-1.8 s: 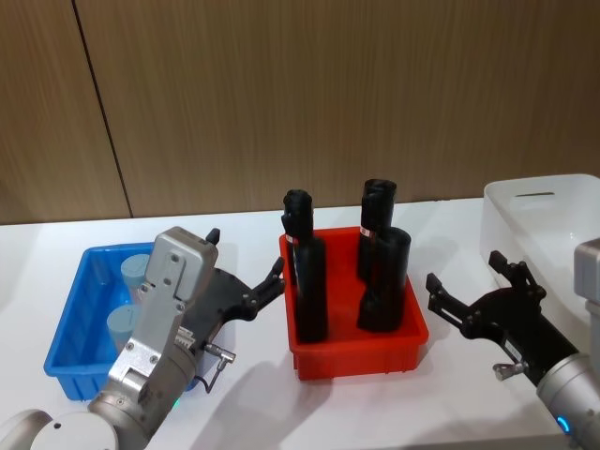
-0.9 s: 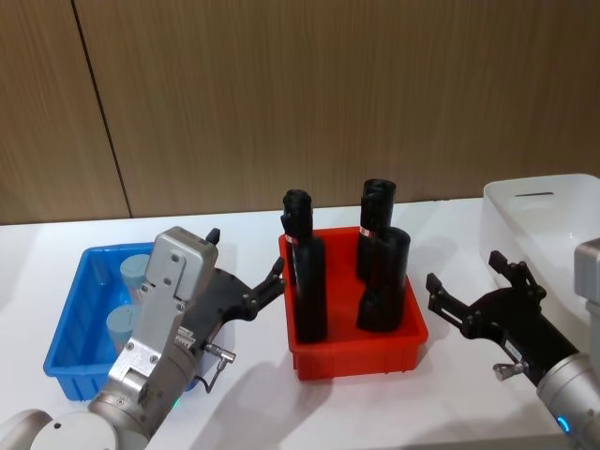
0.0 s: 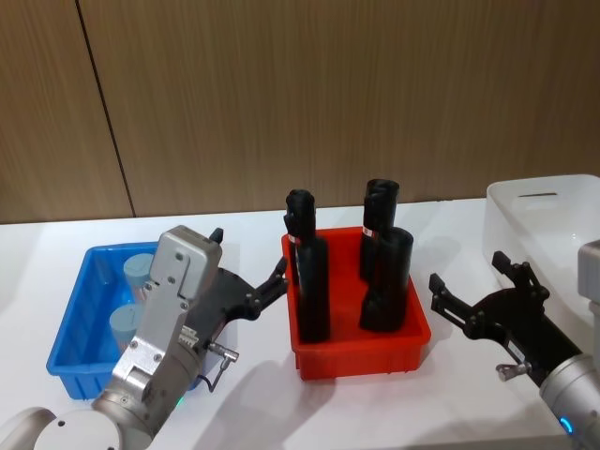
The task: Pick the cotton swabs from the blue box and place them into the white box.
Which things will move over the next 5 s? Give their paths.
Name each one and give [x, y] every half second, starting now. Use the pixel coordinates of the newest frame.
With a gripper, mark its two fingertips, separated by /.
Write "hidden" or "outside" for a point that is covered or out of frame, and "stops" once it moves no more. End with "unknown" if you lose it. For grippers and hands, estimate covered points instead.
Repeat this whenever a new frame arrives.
cotton swab jar with blue lid: [130, 332] [130, 332] hidden [130, 332] [130, 332] [130, 332] [130, 332] [130, 332] [156, 305] [189, 271] [221, 237]
robot's left gripper: [216, 239]/[277, 267] [200, 248]/[262, 270] [156, 275]/[218, 286] [111, 312]/[172, 315] [95, 319]/[154, 321] [94, 316]/[152, 319] [97, 317]/[154, 321] [110, 318]/[153, 322] [116, 300]/[153, 302] [145, 242]/[183, 250] [197, 208]/[235, 222]

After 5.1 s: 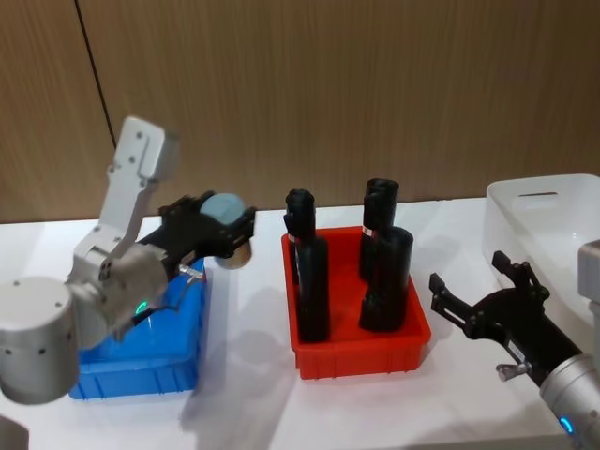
cotton swab jar with blue lid: [228, 231] [290, 227] [333, 224] [351, 224] [356, 224] [360, 224] [362, 224] [360, 223] [359, 223] [361, 221] [366, 220]
robot's left gripper: [210, 204]/[247, 218] [279, 193]/[312, 212] [331, 191]/[362, 211] [346, 190]/[376, 211] [351, 190]/[381, 211] [353, 190]/[382, 211] [353, 190]/[383, 210] [353, 190]/[383, 210] [353, 190]/[383, 210] [348, 187]/[387, 214] [345, 185]/[390, 216]
robot's right gripper: [431, 277]/[491, 255] [431, 277]/[491, 255] [430, 277]/[490, 255] [409, 283]/[465, 256] [382, 278]/[433, 249] [363, 262]/[410, 237] [348, 254]/[394, 231] [342, 246]/[387, 223] [339, 239]/[374, 220] [340, 235]/[369, 219] [342, 233]/[371, 217]

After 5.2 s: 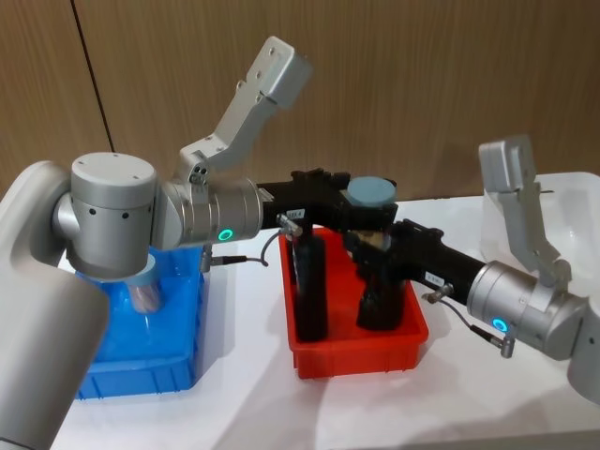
cotton swab jar with blue lid: [369, 220] [419, 228] [493, 223] [573, 217] [581, 285] [576, 316] stops
robot's left gripper: [345, 185]/[390, 216] [345, 185]/[390, 216] [345, 185]/[390, 216] [345, 185]/[390, 216] [345, 185]/[390, 216] [345, 185]/[390, 216] [345, 185]/[390, 216] [345, 185]/[390, 216] [345, 185]/[389, 216] [320, 196]/[366, 229] [286, 210]/[336, 243]
robot's right gripper: [347, 235]/[376, 220] [394, 243]/[424, 231] [464, 233]/[497, 225] [555, 223]/[592, 219] [587, 223]/outside [591, 221]/outside [594, 216]/outside [595, 215]/outside [594, 215]/outside [528, 238]/[588, 227] [447, 270]/[507, 250]

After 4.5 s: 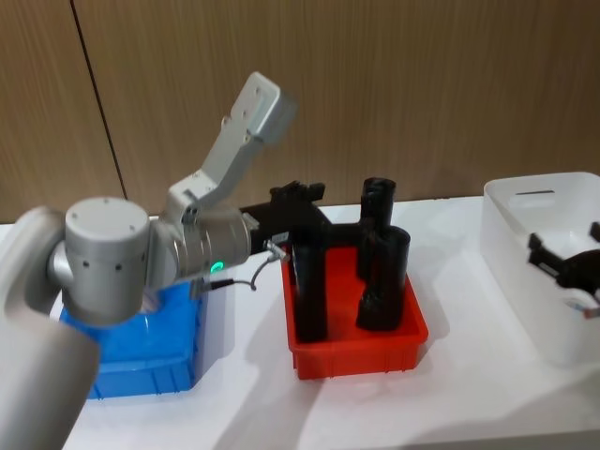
robot's left gripper: [320, 196]/[366, 229] [286, 210]/[336, 243] [253, 222]/[308, 254] [222, 236]/[282, 265] [216, 239]/[277, 267] stops
robot's right gripper: [528, 238]/[588, 227] [447, 270]/[507, 250] [431, 277]/[491, 255] [431, 277]/[491, 255] [431, 277]/[491, 255] [431, 277]/[491, 255] [432, 279]/[490, 258] [419, 273]/[470, 254] [399, 255]/[444, 239] [386, 241]/[429, 226] [372, 237]/[413, 221]

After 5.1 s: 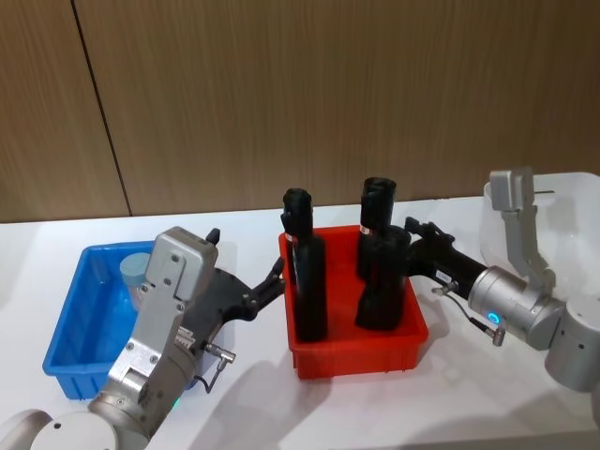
black garbage bag roll: [385, 280] [381, 281] [376, 283] [371, 285] [393, 243] [428, 200] [493, 195] [558, 189] [596, 228] [594, 292] [594, 293]
robot's right gripper: [368, 237]/[408, 220] [347, 245]/[384, 223] [338, 256]/[369, 235] [350, 249]/[369, 238] [370, 207]/[387, 198] [417, 140]/[434, 134] [481, 110]/[501, 104] [561, 111]/[584, 106] outside outside outside

